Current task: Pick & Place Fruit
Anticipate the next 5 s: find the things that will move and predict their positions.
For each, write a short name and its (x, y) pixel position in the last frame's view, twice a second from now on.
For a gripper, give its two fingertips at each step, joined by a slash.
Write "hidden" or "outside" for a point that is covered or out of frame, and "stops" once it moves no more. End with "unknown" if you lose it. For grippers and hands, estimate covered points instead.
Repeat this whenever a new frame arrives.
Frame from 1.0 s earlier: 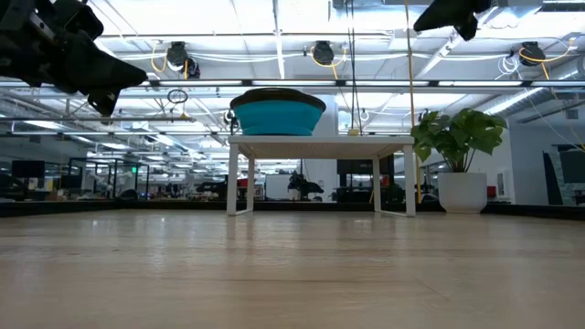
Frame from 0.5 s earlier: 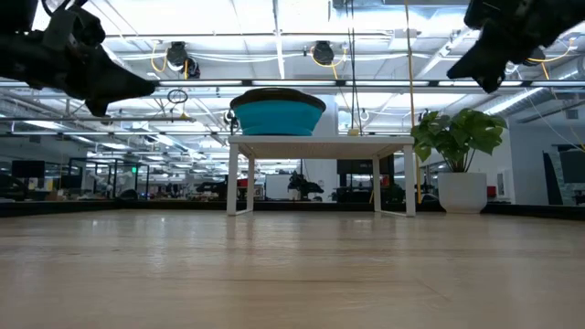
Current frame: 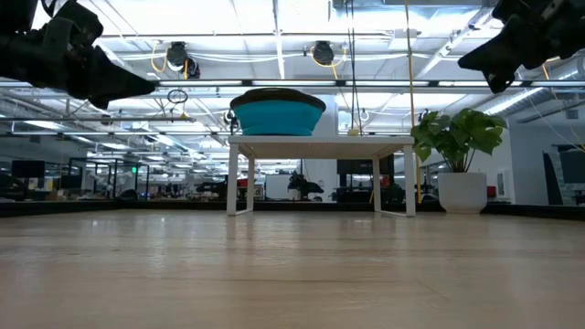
robot's left gripper: (156, 89)/(156, 88) (156, 83)/(156, 82) (145, 53)/(144, 52) (152, 74)/(151, 74) (156, 57)/(156, 55) (159, 65)/(158, 63) (158, 63)/(157, 61) (147, 63)/(145, 62) (143, 71)/(142, 69) stops
robot's right gripper: (458, 66)/(458, 66) (473, 74)/(473, 74) (474, 87)/(474, 87) (473, 85)/(473, 85) (473, 85)/(473, 85) (473, 85)/(473, 85) (473, 85)/(473, 85) (473, 85)/(473, 85) (469, 97)/(469, 97) stops

